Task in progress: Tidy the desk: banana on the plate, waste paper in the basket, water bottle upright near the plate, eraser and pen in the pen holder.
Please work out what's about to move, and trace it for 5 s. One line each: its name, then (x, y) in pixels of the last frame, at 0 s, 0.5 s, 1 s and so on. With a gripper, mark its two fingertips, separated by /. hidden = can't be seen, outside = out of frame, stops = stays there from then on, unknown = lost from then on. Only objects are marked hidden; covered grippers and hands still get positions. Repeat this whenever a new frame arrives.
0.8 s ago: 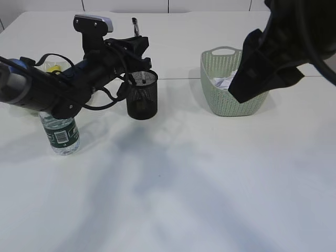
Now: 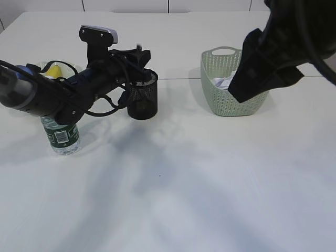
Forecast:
black and clear pen: (142, 76) (144, 83) (144, 86) stops
robot's left gripper: (148, 59)/(154, 61) (146, 54)/(157, 56) (132, 36)/(142, 37) (75, 60)/(87, 61) (63, 89)/(76, 90) outside/(2, 64) outside stops
robot's right gripper: (236, 95)/(250, 82) (236, 94)/(250, 81) (236, 93)/(250, 80) (238, 92)/(252, 79) (265, 87)/(280, 75) (332, 121)/outside outside outside outside stops

